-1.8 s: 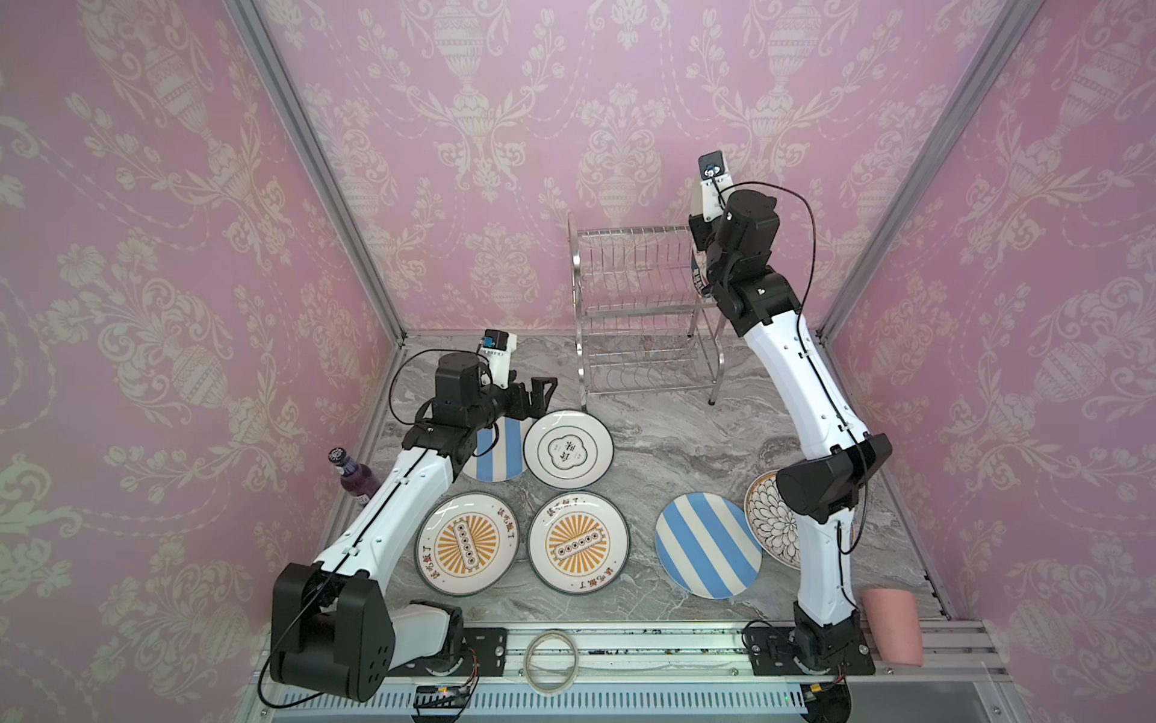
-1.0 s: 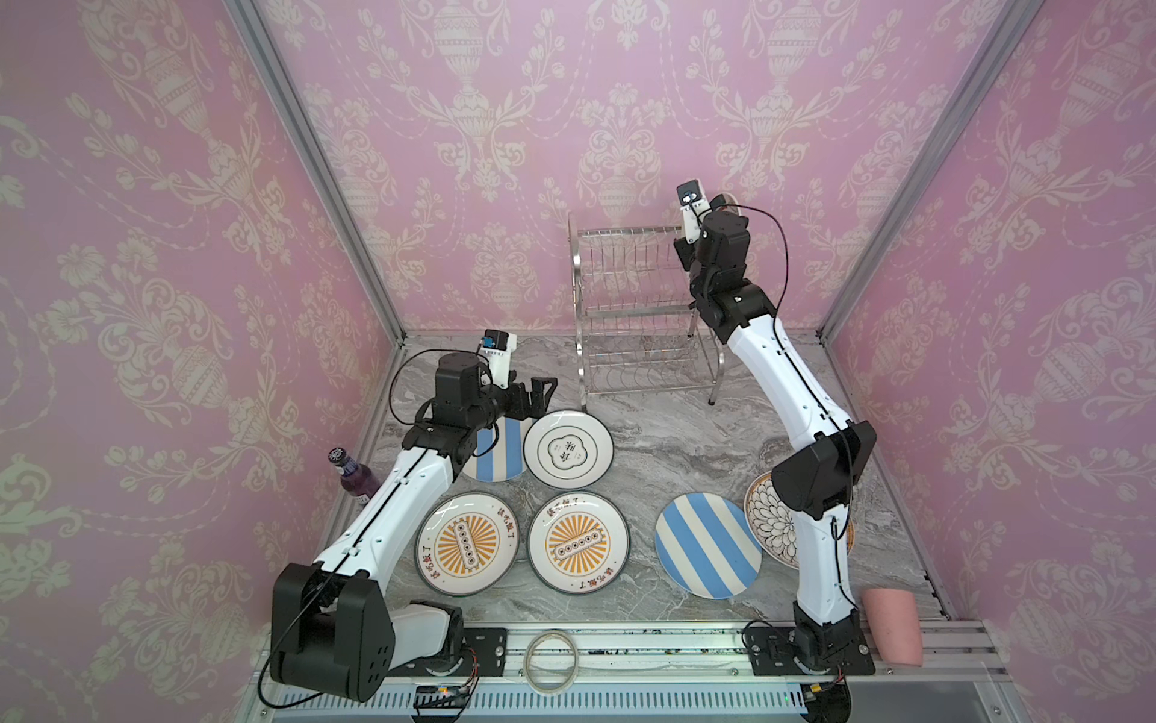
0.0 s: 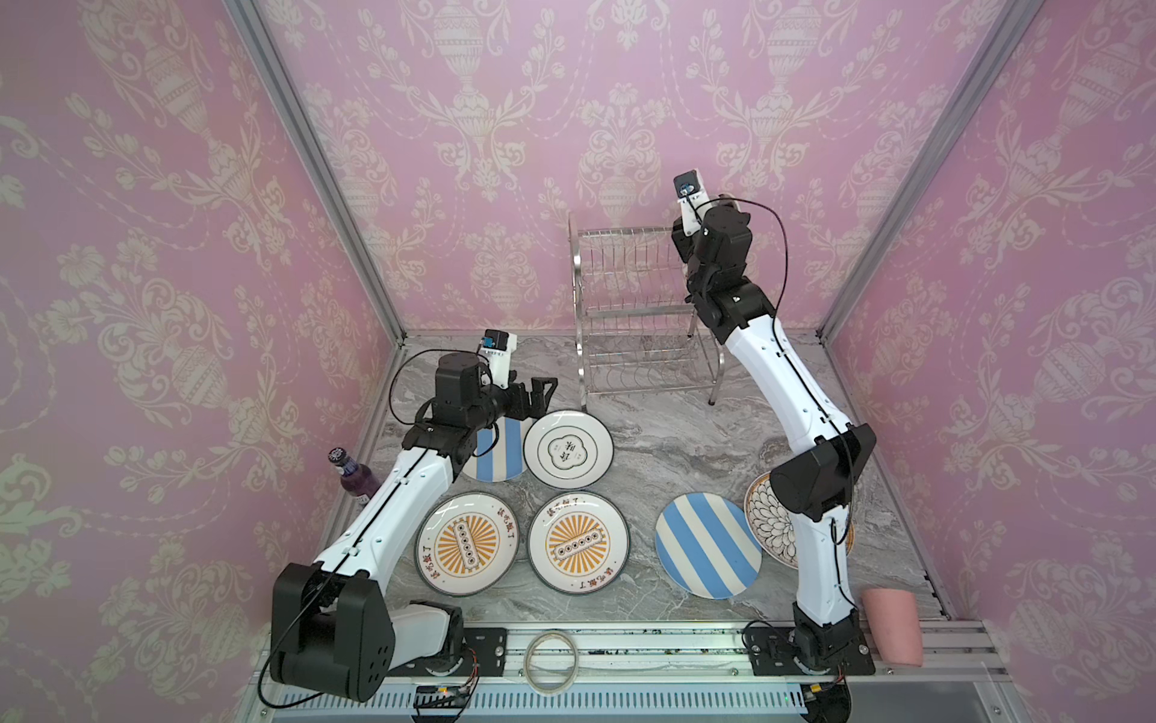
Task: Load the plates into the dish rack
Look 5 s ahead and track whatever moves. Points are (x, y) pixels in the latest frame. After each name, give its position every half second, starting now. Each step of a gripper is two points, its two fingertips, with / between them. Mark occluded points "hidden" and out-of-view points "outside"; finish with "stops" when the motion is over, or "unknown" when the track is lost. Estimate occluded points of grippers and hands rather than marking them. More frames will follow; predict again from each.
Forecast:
robot's left gripper: (516, 375)/(555, 382) (514, 379)/(554, 385) (509, 375)/(550, 377) (517, 398)/(558, 397) (514, 430)/(555, 428) (518, 440)/(558, 438) (521, 434)/(561, 433) (529, 436)/(567, 435) (533, 438)/(570, 437) (539, 437)/(576, 438) (544, 436)/(582, 439)
robot's right gripper: (696, 208)/(725, 198) (694, 228)/(738, 213) (690, 377)/(725, 367) (661, 469)/(688, 466) (626, 489)/(649, 488) (610, 473)/(631, 475) (606, 453)/(625, 458) (600, 448)/(615, 453) (602, 445)/(612, 450) (609, 445)/(614, 448) (620, 448)/(621, 449)

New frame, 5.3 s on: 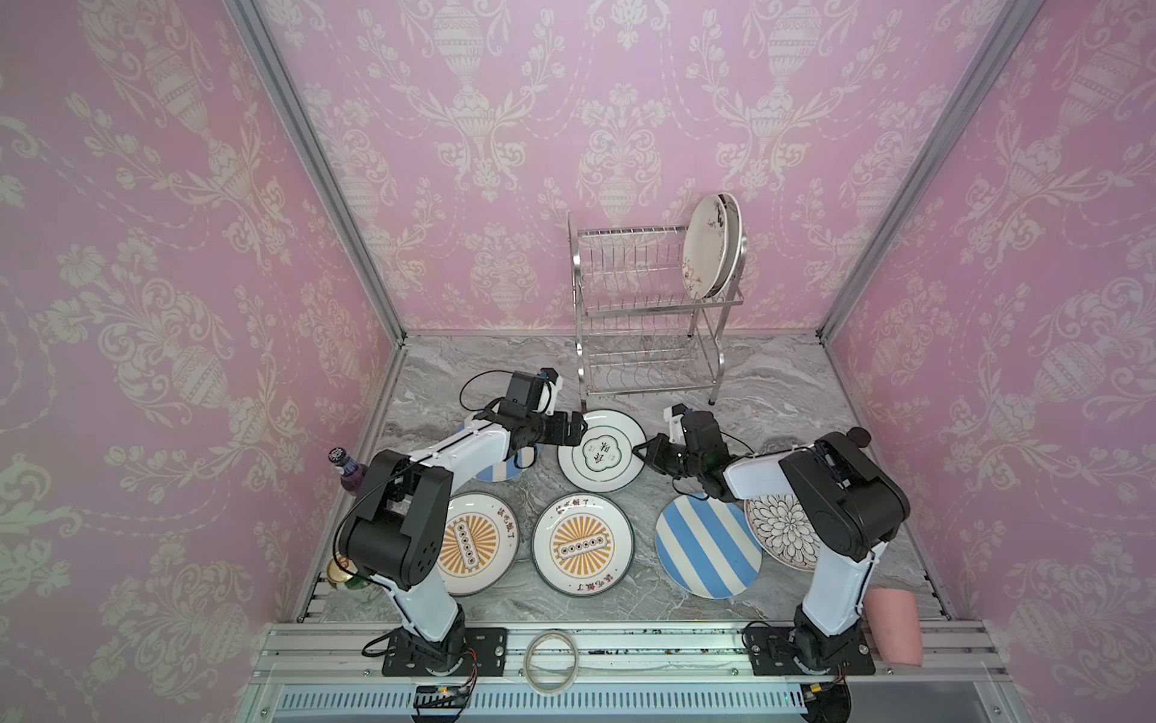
white plate with black rim: (601, 450) (632, 458) (660, 464) (684, 467) (698, 462) (708, 452) (716, 423) (714, 345) (706, 258) (707, 237) (695, 242)
robot's left gripper: (549, 425)/(586, 428) (551, 402)/(589, 406) (560, 351)/(598, 361) (571, 332)/(606, 348) (581, 325)/(613, 344) (589, 331)/(620, 350) (585, 346)/(617, 364) (536, 351)/(578, 363) (520, 379)/(564, 388) (522, 394)/(564, 405) (522, 401)/(564, 412)
robot's right gripper: (634, 450)/(636, 451) (666, 458)/(668, 458) (695, 455)/(696, 455) (719, 460)/(721, 461) (732, 457)/(734, 457) (742, 442)/(744, 442) (754, 423)/(757, 423) (751, 330)/(753, 329) (748, 243)/(751, 243) (740, 228)/(743, 228) (719, 235)/(722, 235)

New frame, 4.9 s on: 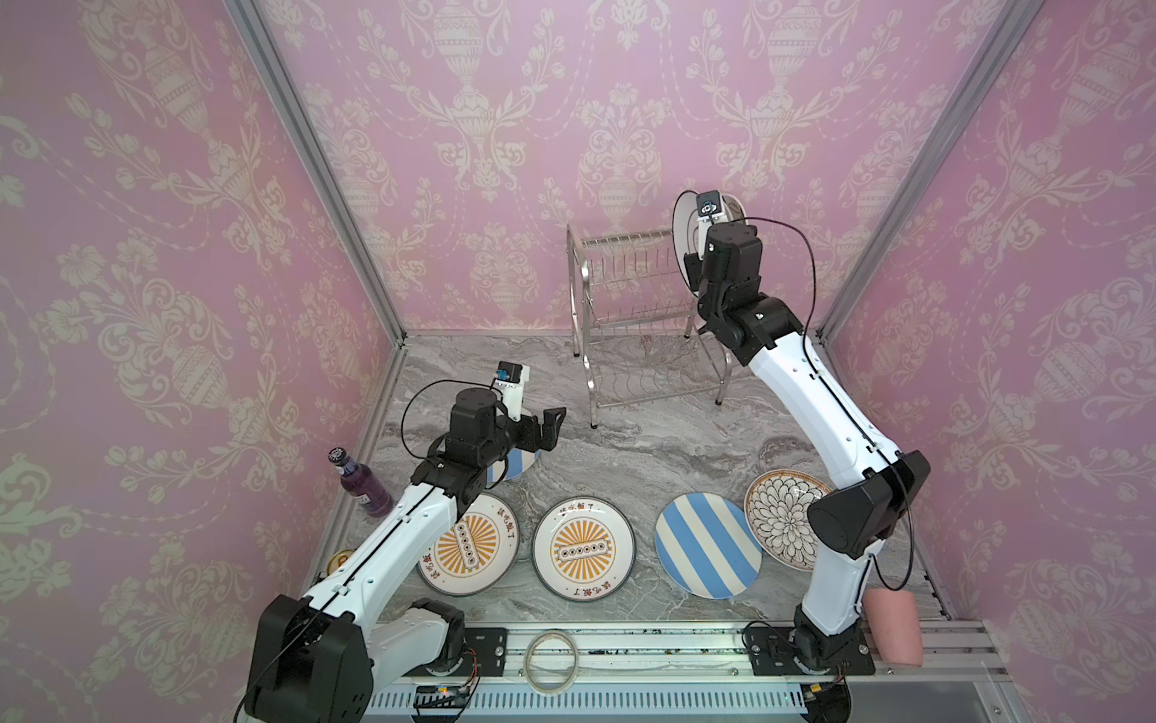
robot's left gripper: (522, 401)/(564, 412) (522, 401)/(564, 412) (522, 402)/(564, 413) (520, 401)/(562, 412) (520, 402)/(562, 413) (518, 404)/(560, 414) (515, 406)/(557, 413) (515, 413)/(557, 417) (502, 413)/(545, 413) (474, 411)/(517, 404) (453, 422)/(495, 410)
robot's right gripper: (722, 237)/(724, 237) (719, 230)/(721, 230) (714, 234)/(717, 233) (712, 239)/(714, 239) (710, 239)/(721, 238) (699, 244)/(727, 239) (720, 251)/(764, 246) (746, 362)/(788, 361) (681, 444)/(712, 443) (601, 470)/(630, 466) (566, 463)/(590, 466)

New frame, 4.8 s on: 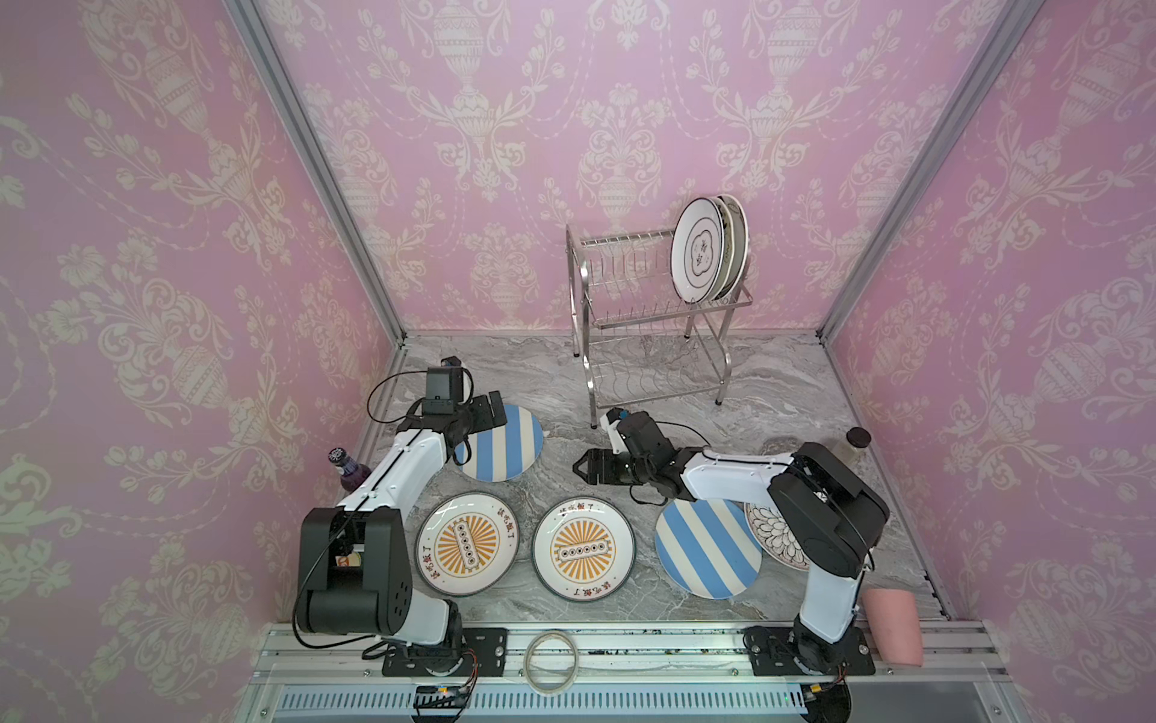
blue and white striped plate: (500, 443) (500, 443) (500, 443) (500, 443) (497, 443) (491, 441) (489, 439) (491, 439) (495, 435) (518, 427) (547, 396)
robot's left gripper: (458, 417)/(501, 406) (448, 424)/(489, 410) (450, 436)/(488, 420) (452, 436)/(489, 419) (449, 430)/(486, 414) (454, 429)/(490, 414) (454, 427)/(491, 413) (454, 427)/(491, 414) (456, 427)/(492, 412) (448, 396)/(485, 381) (451, 388)/(488, 372)
robot's right gripper: (573, 468)/(599, 469) (561, 457)/(586, 461) (545, 454)/(570, 458) (534, 450)/(558, 454) (526, 441)/(549, 446) (517, 436)/(538, 442) (516, 435)/(533, 441) (521, 437)/(528, 441) (528, 431)/(530, 432) (547, 418)/(548, 418) (578, 389)/(579, 389)

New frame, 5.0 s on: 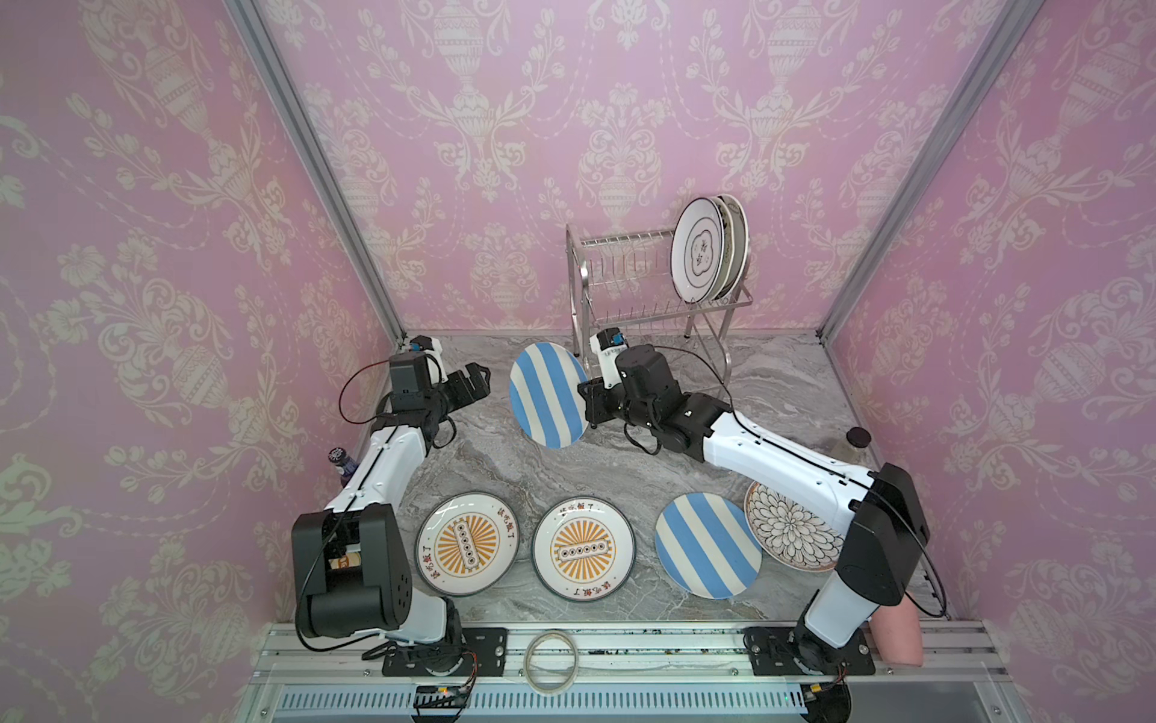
blue and white striped plate: (549, 394) (629, 329) (695, 266) (693, 242) (683, 239) (685, 243) stops
robot's left gripper: (452, 388)/(488, 372) (464, 382)/(501, 369) (519, 371)/(554, 367) (520, 374)/(555, 373) (518, 375)/(554, 375) (516, 375)/(552, 374) (516, 375)/(552, 374) (515, 375)/(552, 374) (515, 375)/(552, 374) (516, 376)/(553, 376) (568, 411)/(603, 420)
robot's right gripper: (579, 387)/(580, 387) (656, 341)/(658, 341) (730, 278)/(732, 277) (714, 248)/(716, 248) (707, 241)/(709, 241) (702, 249)/(704, 249) (702, 252)/(704, 252) (695, 252)/(716, 249) (694, 262)/(733, 255) (727, 348)/(774, 347) (749, 466)/(791, 480)

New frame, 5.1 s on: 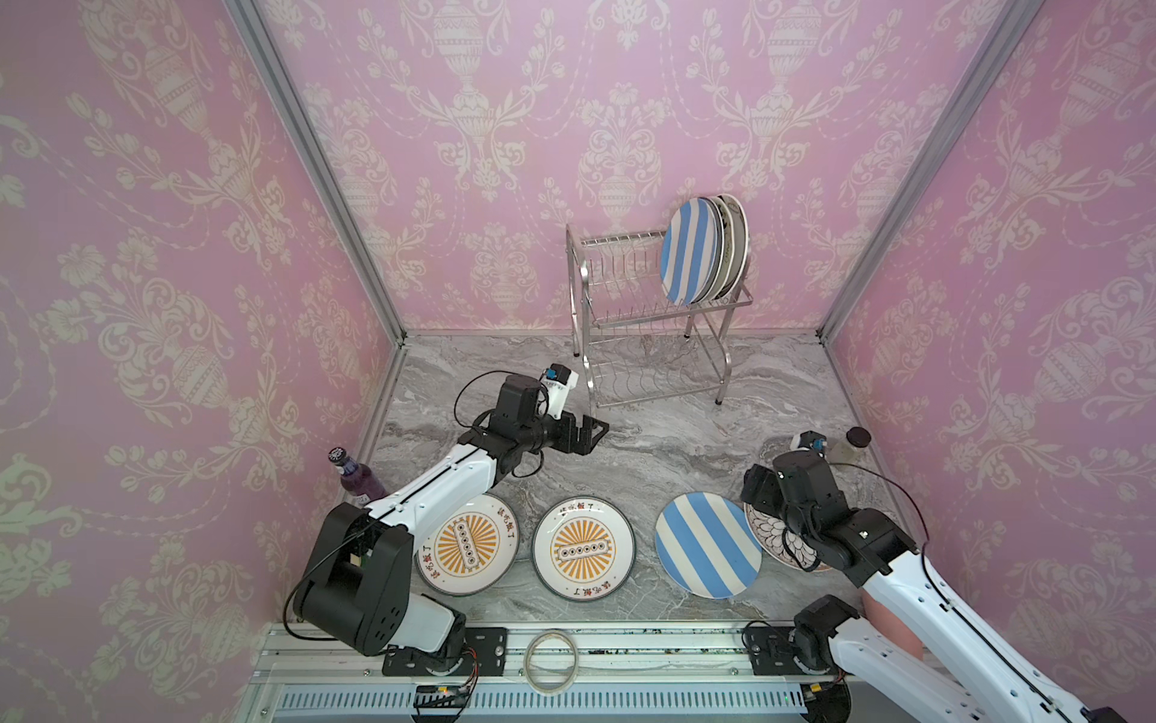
petal-patterned plate with orange rim: (798, 519) (798, 519) (798, 519) (793, 513) (776, 497) (742, 470) (735, 463) stops
robot's left gripper: (573, 419)/(608, 429) (609, 441)/(640, 457) (625, 448)/(655, 465) (627, 451)/(657, 469) (623, 458)/(654, 474) (624, 451)/(656, 468) (646, 442)/(675, 458) (663, 442)/(691, 459) (675, 439)/(703, 455) stops
robot's right gripper: (748, 475)/(789, 490) (750, 483)/(787, 506) (735, 477)/(767, 497) (728, 470)/(759, 488) (703, 450)/(732, 464) (667, 432)/(694, 443) (763, 451)/(787, 467) (772, 478)/(788, 492) (767, 475)/(780, 486) (759, 473)/(767, 482) (761, 475)/(764, 478)

